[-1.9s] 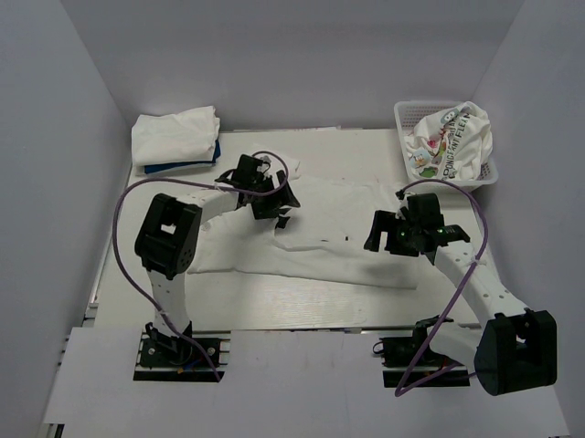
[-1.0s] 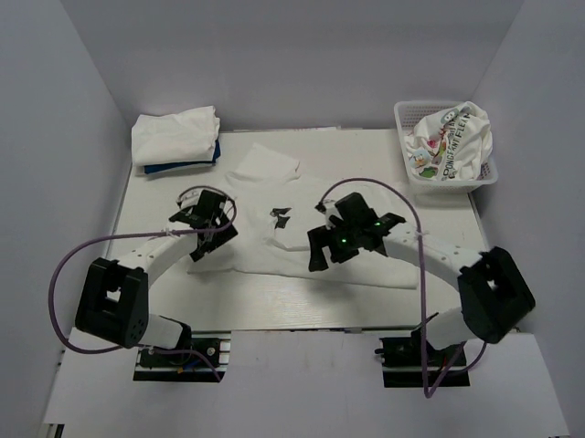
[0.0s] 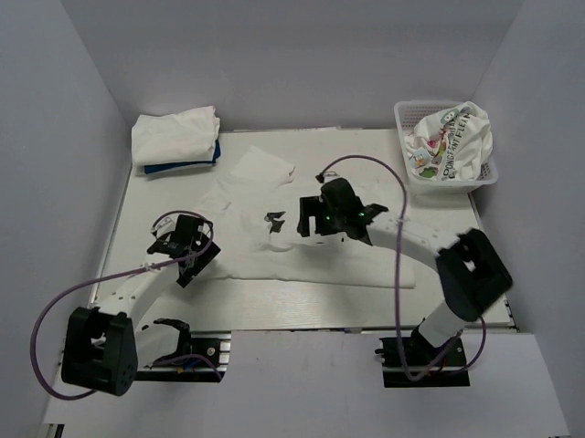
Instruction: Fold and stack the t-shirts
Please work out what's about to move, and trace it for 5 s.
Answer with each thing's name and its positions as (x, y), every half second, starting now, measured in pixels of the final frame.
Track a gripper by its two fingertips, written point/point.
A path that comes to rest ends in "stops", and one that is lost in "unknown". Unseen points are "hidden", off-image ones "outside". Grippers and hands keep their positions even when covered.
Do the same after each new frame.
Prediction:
white t-shirt with small black print: (303, 228) (301, 229) (289, 243) (281, 250) (278, 252) (278, 252) (278, 252) (278, 251) (278, 251) (277, 259) (278, 266)
robot's left gripper: (191, 276)/(212, 255) (209, 248)/(232, 232) (198, 274)/(221, 255) (194, 225)/(219, 207) (213, 180)/(236, 171) (220, 174)/(223, 173) (221, 178)/(221, 178) (220, 177)/(220, 177) (213, 177)/(213, 177) (200, 222)/(200, 222) (192, 272)/(192, 272)
robot's right gripper: (299, 228)/(323, 225) (349, 260)/(376, 263) (342, 277)/(368, 276) (335, 224)/(362, 226) (360, 184)/(386, 189) (367, 190)/(393, 195) (367, 190)/(392, 196) (379, 197)/(379, 197) (387, 194)/(387, 194) (393, 212)/(393, 212) (395, 235)/(395, 235)

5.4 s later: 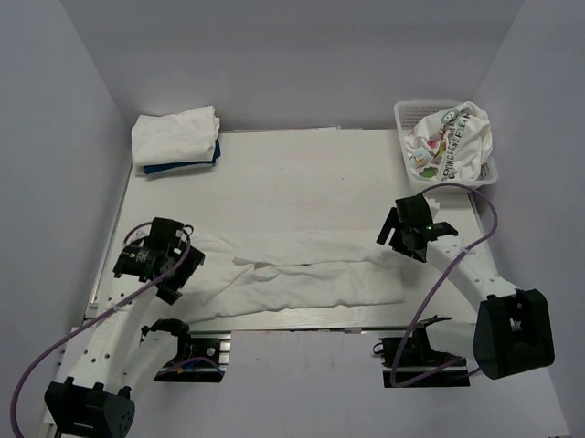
white t-shirt with small black print: (279, 272) (279, 272) (279, 272) (279, 272) (279, 272) (287, 262) (314, 231) (314, 225) stops
robot's left gripper: (181, 293)/(200, 265) (219, 253)/(242, 236) (239, 260)/(264, 248) (244, 302)/(271, 292) (232, 261)/(261, 248) (216, 277)/(241, 263) (276, 182)/(298, 171) (306, 154)/(323, 141) (294, 148)/(312, 136) (260, 217)/(285, 209) (256, 303)/(282, 296)
robot's right gripper: (384, 241)/(411, 253) (349, 229)/(373, 236) (345, 241)/(369, 249) (346, 245)/(370, 252) (349, 236)/(374, 241) (346, 246)/(372, 249) (326, 283)/(347, 275) (306, 303)/(321, 288) (304, 288)/(321, 271) (333, 311)/(357, 306) (334, 315)/(357, 315)

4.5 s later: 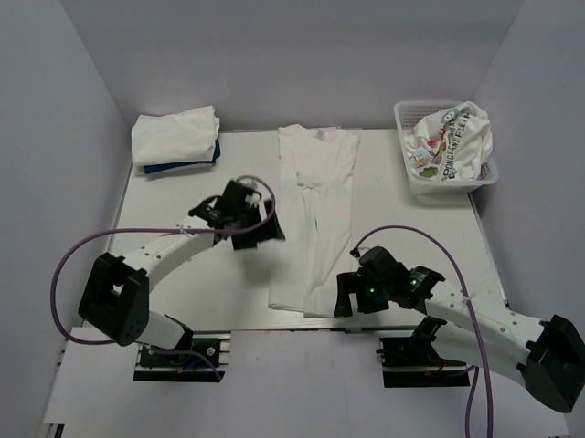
white t-shirt with small black print: (314, 222) (314, 222) (314, 222) (314, 221) (314, 219) (314, 218) (313, 222) (313, 212) (313, 198) (313, 191) (313, 190)
robot's left gripper: (258, 244)/(284, 236) (258, 306)/(281, 300) (279, 315)/(279, 315) (276, 305)/(276, 305) (266, 282)/(288, 280) (266, 304)/(280, 303) (273, 309)/(273, 309) (281, 285)/(281, 285) (284, 218)/(284, 218) (281, 199)/(281, 199) (275, 191)/(292, 183)
robot's right gripper: (334, 313)/(358, 309) (334, 315)/(356, 315) (342, 317)/(344, 317) (340, 313)/(340, 313) (334, 281)/(334, 281) (335, 285)/(335, 285) (339, 297)/(339, 297) (341, 288)/(341, 288) (344, 225)/(344, 225) (345, 201)/(345, 201) (336, 190)/(346, 192)

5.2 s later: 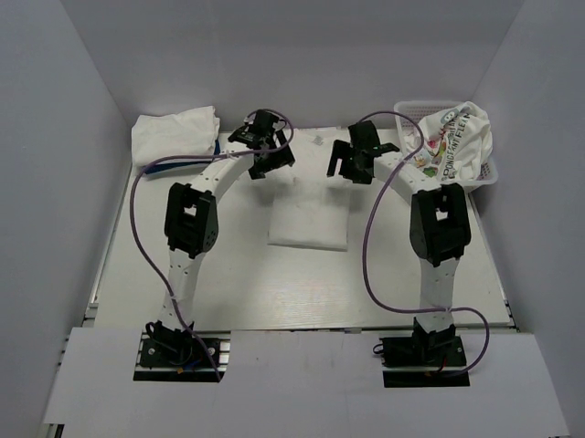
white t-shirt with small black print: (313, 190) (313, 190) (313, 190) (314, 191) (314, 191) (310, 197) (299, 218) (299, 223) (299, 220) (301, 214) (301, 209)
robot's left gripper: (265, 176)/(290, 166) (254, 228)/(280, 220) (267, 239)/(280, 234) (269, 245)/(284, 239) (265, 250)/(279, 244) (277, 245)/(277, 245) (261, 272)/(261, 272) (254, 246)/(254, 246) (256, 196)/(256, 196) (263, 179)/(263, 179) (260, 176)/(272, 171)
robot's right gripper: (329, 176)/(352, 181) (335, 235)/(359, 241) (332, 240)/(346, 245) (339, 248)/(339, 248) (338, 249)/(338, 249) (339, 250)/(339, 250) (342, 265)/(342, 265) (341, 245)/(341, 245) (340, 207)/(340, 207) (339, 196)/(339, 196) (333, 180)/(344, 185)

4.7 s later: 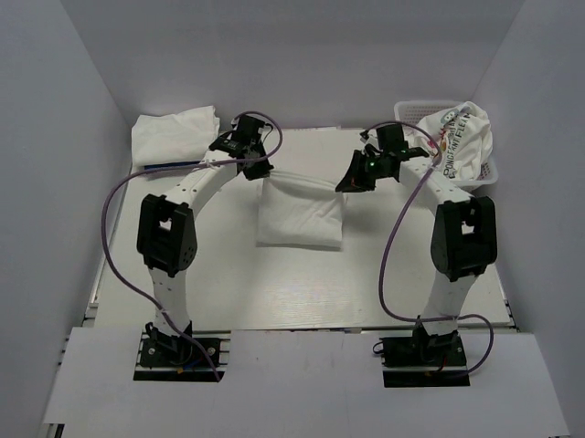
white t-shirt with small black print: (301, 210) (301, 209) (302, 209) (302, 209) (295, 203) (250, 164) (218, 143) (201, 134) (182, 131) (175, 135) (175, 136)
robot's left gripper: (265, 174)/(265, 174) (249, 174)/(273, 164) (248, 202)/(273, 194) (265, 208)/(280, 204) (269, 199)/(269, 199) (236, 140)/(236, 140) (211, 119)/(211, 119) (190, 96)/(190, 96) (159, 99)/(159, 99) (115, 120)/(142, 119) (117, 118)/(144, 108)
robot's right gripper: (338, 190)/(338, 190) (331, 174)/(351, 183) (328, 191)/(347, 198) (333, 200)/(353, 206) (338, 204)/(359, 209) (341, 210)/(363, 214) (341, 213)/(363, 217) (339, 211)/(360, 216) (336, 205)/(357, 211) (331, 202)/(353, 209) (329, 203)/(351, 207)

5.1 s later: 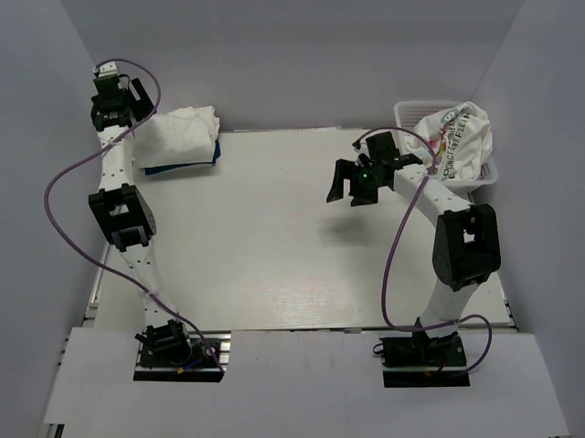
robot's left gripper: (123, 117)/(149, 107) (171, 101)/(197, 96) (180, 126)/(194, 122) (191, 122)/(192, 121) (203, 113)/(205, 112) (194, 117)/(217, 114) (165, 105)/(190, 98) (149, 128)/(171, 118) (149, 133)/(169, 121) (133, 113)/(154, 98) (169, 155)/(195, 141)
robot's right gripper: (327, 201)/(350, 204) (326, 207)/(349, 209) (328, 210)/(351, 212) (327, 214)/(350, 216) (327, 216)/(351, 218) (327, 218)/(351, 220) (327, 220)/(350, 222) (326, 219)/(349, 221) (324, 218)/(347, 220) (325, 212)/(348, 215) (337, 219)/(361, 220)

